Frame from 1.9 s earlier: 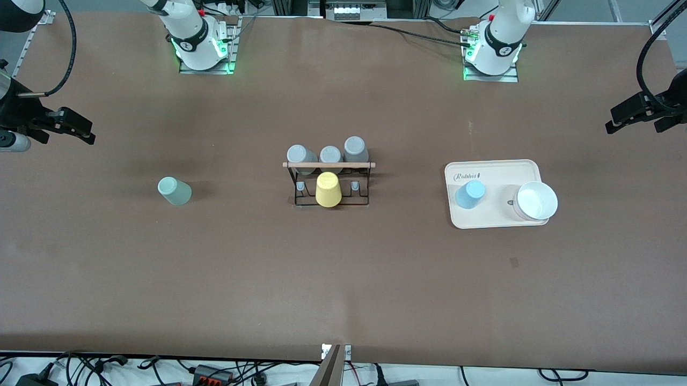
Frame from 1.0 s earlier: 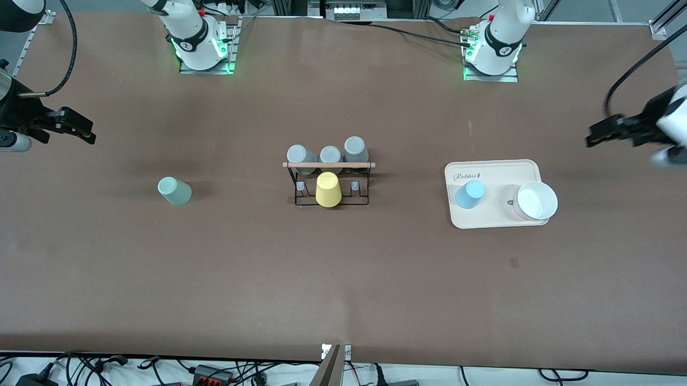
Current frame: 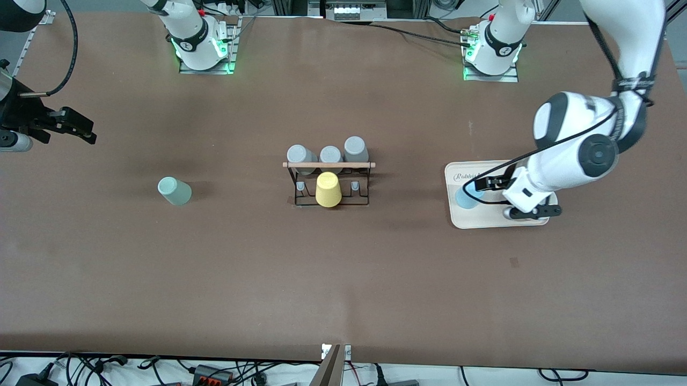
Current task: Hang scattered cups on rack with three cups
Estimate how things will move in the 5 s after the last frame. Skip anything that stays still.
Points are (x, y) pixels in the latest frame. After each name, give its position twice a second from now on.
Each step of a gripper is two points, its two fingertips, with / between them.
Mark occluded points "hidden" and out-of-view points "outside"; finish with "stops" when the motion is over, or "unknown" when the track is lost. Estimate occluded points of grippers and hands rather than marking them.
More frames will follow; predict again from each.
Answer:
blue cup: (470, 194) (470, 194) (470, 194) (469, 199) (469, 203) (467, 207) (411, 197) (380, 192) (358, 189) hidden hidden
robot's left gripper: (478, 188)/(508, 186) (464, 189)/(492, 187) (458, 190)/(485, 188) (460, 190)/(481, 189) (464, 194)/(484, 193) (459, 200)/(479, 196) (403, 189)/(423, 180) (361, 183)/(380, 173) (349, 180)/(369, 171) (347, 183)/(366, 174) (343, 185)/(361, 176)

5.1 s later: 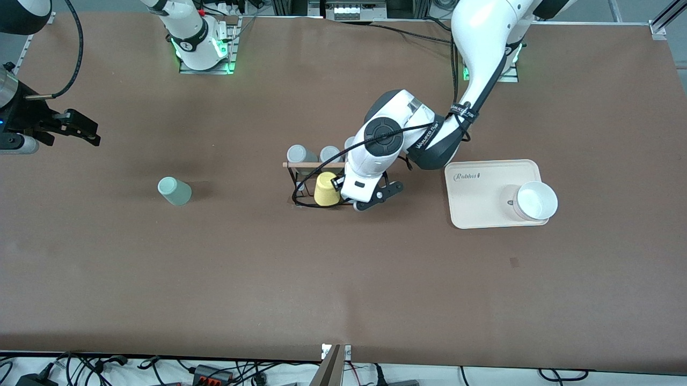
robot's left gripper: (342, 186)/(361, 177) (342, 187)/(361, 177) (342, 189)/(366, 177) (368, 193)/(396, 177) (447, 196)/(479, 179) (505, 184)/(542, 173) (560, 160)/(601, 157) (591, 135)/(637, 135) (600, 132)/(648, 132) stops
robot's right gripper: (54, 142)/(96, 142) (54, 143)/(96, 143) (54, 143)/(96, 143) (56, 143)/(97, 144) (67, 150)/(107, 151) (81, 152)/(119, 152) (99, 166)/(134, 166) (122, 177)/(154, 177) (148, 188)/(177, 188) (154, 186)/(182, 187) (158, 187)/(181, 187)

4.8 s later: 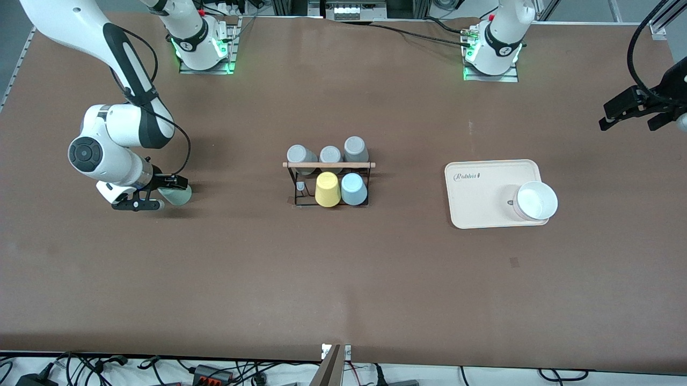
mint green cup: (175, 191) (175, 196) (198, 197) (254, 189) (292, 188) (297, 188) (302, 189) stops
robot's right gripper: (155, 186)/(183, 187) (159, 192)/(179, 192) (178, 192)/(201, 190) (240, 178)/(263, 180) (277, 176)/(299, 180) (285, 176)/(306, 180) (289, 179)/(309, 183) (283, 183)/(314, 190) (223, 199)/(257, 209) (124, 204)/(161, 211) (31, 189)/(72, 193)

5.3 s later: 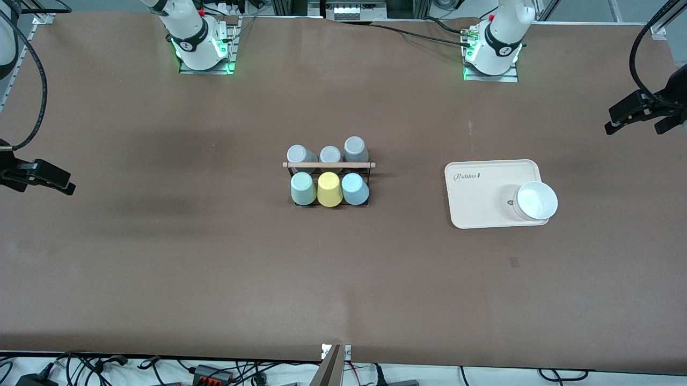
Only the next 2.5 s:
robot's right gripper: (28, 187)/(71, 190) (47, 173)/(88, 174) (54, 153)/(94, 154) (57, 149)/(97, 150) stops

